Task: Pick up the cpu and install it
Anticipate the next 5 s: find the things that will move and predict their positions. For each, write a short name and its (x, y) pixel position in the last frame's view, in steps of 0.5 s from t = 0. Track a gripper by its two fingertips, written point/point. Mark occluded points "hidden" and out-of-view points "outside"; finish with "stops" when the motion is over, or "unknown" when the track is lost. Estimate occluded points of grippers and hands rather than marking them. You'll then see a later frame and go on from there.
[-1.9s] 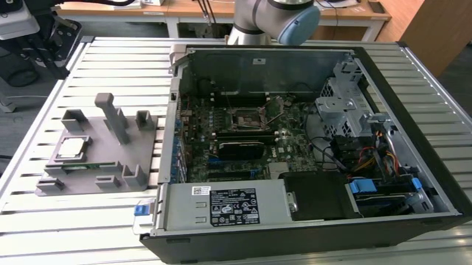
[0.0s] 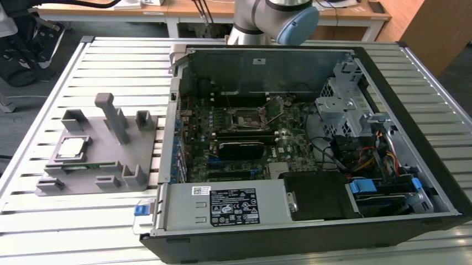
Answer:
gripper: (53, 82)/(53, 82) (49, 82)/(49, 82) (46, 83)/(46, 83) (43, 83)/(43, 83) (41, 84)/(41, 84) (40, 84)/(40, 84) (39, 85)/(39, 85) (39, 85)/(39, 85) (40, 86)/(39, 86) stops

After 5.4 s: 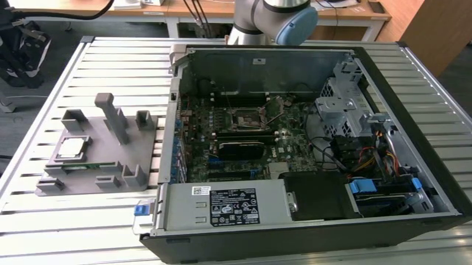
gripper: (41, 90)/(40, 90) (40, 91)/(40, 91) (40, 92)/(39, 92) (39, 93)/(39, 93) (39, 94)/(39, 94) (40, 94)/(39, 94) (40, 95)/(40, 95) (41, 96)/(40, 96) (41, 97)/(41, 97) stops

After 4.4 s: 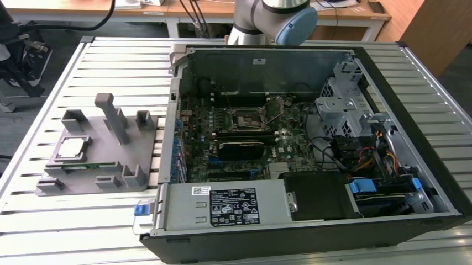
gripper: (42, 98)/(42, 98) (43, 99)/(42, 99) (43, 100)/(43, 100) (49, 101)/(38, 102) (53, 103)/(33, 103) (55, 104)/(32, 105) (54, 106)/(32, 107) (53, 108)/(31, 109) (52, 110)/(30, 111) (60, 115)/(28, 117) (62, 118)/(30, 119)

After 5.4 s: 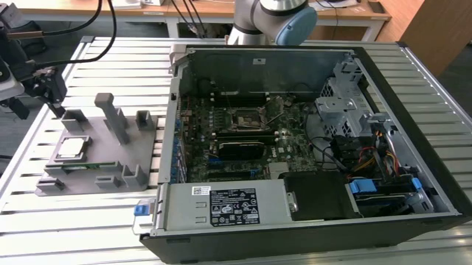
gripper: (63, 118)/(31, 120) (64, 120)/(33, 121) (65, 121)/(34, 122) (66, 122)/(35, 124) (67, 124)/(37, 125) (68, 125)/(38, 127) (69, 126)/(39, 128) stops

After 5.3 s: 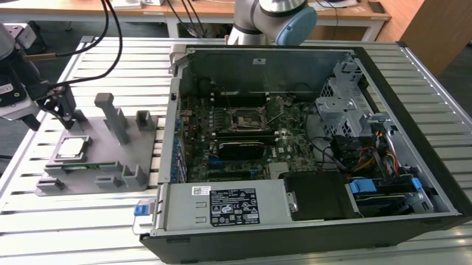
gripper: (71, 130)/(42, 131) (72, 130)/(42, 132) (72, 131)/(43, 132) (73, 132)/(44, 133) (74, 133)/(45, 134) (75, 134)/(46, 136) (76, 136)/(47, 137) (76, 137)/(48, 138) stops

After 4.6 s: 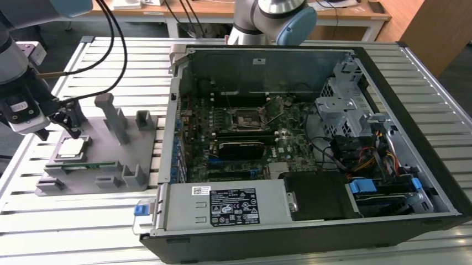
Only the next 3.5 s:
gripper: (78, 139)/(50, 141) (78, 140)/(50, 142) (80, 142)/(52, 143) (81, 143)/(53, 145) (82, 144)/(54, 146) stops

